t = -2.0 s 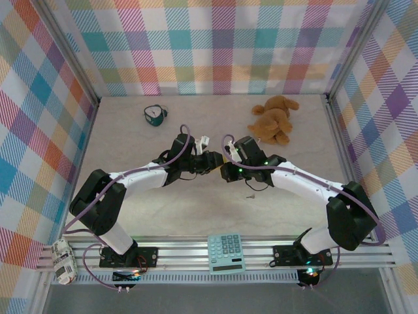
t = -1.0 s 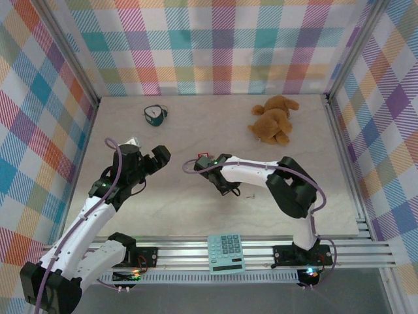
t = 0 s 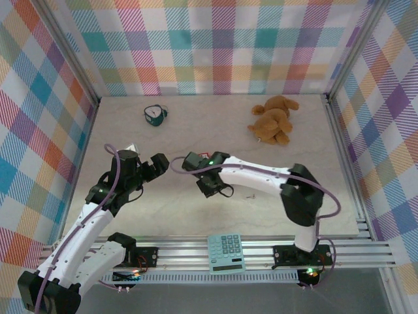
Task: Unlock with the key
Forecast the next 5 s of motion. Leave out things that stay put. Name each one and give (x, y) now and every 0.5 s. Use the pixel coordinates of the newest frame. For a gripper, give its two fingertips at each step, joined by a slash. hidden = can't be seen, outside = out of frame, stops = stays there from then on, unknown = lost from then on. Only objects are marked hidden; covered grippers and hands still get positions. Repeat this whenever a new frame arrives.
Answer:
small metal key: (251, 196) (251, 196) (251, 196) (251, 196) (251, 196) (251, 196) (249, 188) (247, 179) (243, 175) (240, 176) (239, 177)
robot's left gripper: (144, 170)/(164, 160) (148, 172)/(167, 162) (151, 172)/(170, 161) (158, 173)/(176, 164) (169, 176)/(187, 169) (169, 176)/(187, 169) (170, 176)/(188, 170) (203, 176)/(219, 185) (226, 172)/(236, 190) (239, 173)/(244, 186) (242, 179)/(244, 182)
robot's right gripper: (210, 189)/(219, 184) (233, 177)/(237, 175) (233, 188)/(235, 187) (241, 181)/(247, 179) (253, 192)/(259, 192) (253, 194)/(256, 194) (254, 193)/(255, 193) (252, 171)/(252, 171) (246, 171)/(246, 171) (241, 176)/(241, 176) (241, 174)/(241, 174)

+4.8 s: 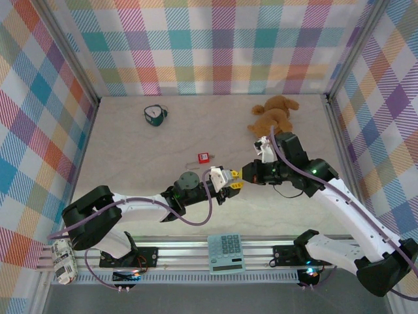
small metal key: (238, 177) (240, 178) (239, 179) (236, 179) (235, 180) (235, 180) (235, 180) (236, 180) (240, 177) (250, 170) (257, 164)
robot's left gripper: (241, 177)/(244, 183) (242, 181)/(242, 181) (239, 183)/(239, 183) (235, 182)/(235, 182) (237, 183)/(237, 183) (237, 186)/(237, 186) (237, 184)/(237, 184) (237, 182)/(238, 184) (216, 164)/(229, 178) (191, 156)/(204, 153) (212, 180)/(229, 177)
robot's right gripper: (240, 175)/(241, 175) (241, 174)/(242, 174) (243, 175)/(243, 175) (239, 177)/(243, 175) (234, 179)/(238, 177) (234, 177)/(235, 176) (234, 177)/(236, 176) (235, 176)/(236, 176) (243, 168)/(244, 168) (250, 164)/(251, 164) (258, 158)/(259, 158)

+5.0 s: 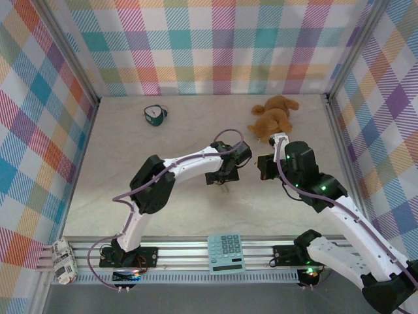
brass padlock: (223, 185) (218, 186) (214, 187) (209, 186) (206, 185) hidden hidden hidden hidden hidden hidden
small metal key: (257, 164) (256, 164) (256, 164) (255, 164) (255, 165) (251, 167) (248, 170) (244, 172) (241, 175) (240, 177) (238, 178)
robot's left gripper: (212, 179)/(229, 177) (209, 184)/(222, 183) (208, 184)/(217, 184) (206, 184)/(212, 186) (204, 181)/(210, 183) (213, 181)/(218, 184) (220, 175)/(224, 179) (226, 179)/(230, 184) (229, 182)/(233, 186) stops
robot's right gripper: (258, 158)/(259, 158) (258, 158)/(258, 158) (258, 158)/(258, 158) (258, 158)/(258, 158) (257, 159)/(257, 159) (251, 164)/(252, 164) (250, 164)/(251, 164) (246, 166)/(247, 166) (243, 169)/(243, 169) (241, 172)/(241, 172) (238, 174)/(239, 174)

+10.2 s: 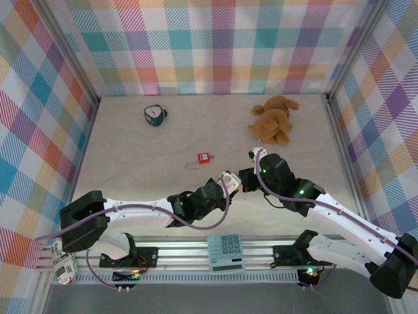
robot's right gripper: (239, 173)/(240, 173) (236, 176)/(236, 175) (232, 176)/(232, 176) (233, 179)/(237, 178) (238, 172)/(243, 171) (234, 176)/(235, 176) (239, 174)/(242, 173) (233, 178)/(237, 177) (231, 178)/(234, 178) stops

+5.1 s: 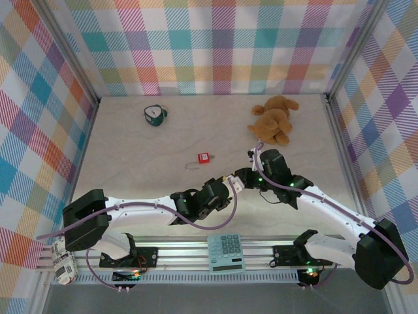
robot's left gripper: (227, 181)/(230, 185) (228, 179)/(230, 181) (218, 170)/(229, 184) (204, 164)/(219, 180) (211, 180)/(225, 201) (212, 176)/(225, 194) (217, 181)/(226, 194) (221, 185)/(225, 191) (221, 186)/(224, 191) (219, 180)/(223, 185) (221, 173)/(223, 176)

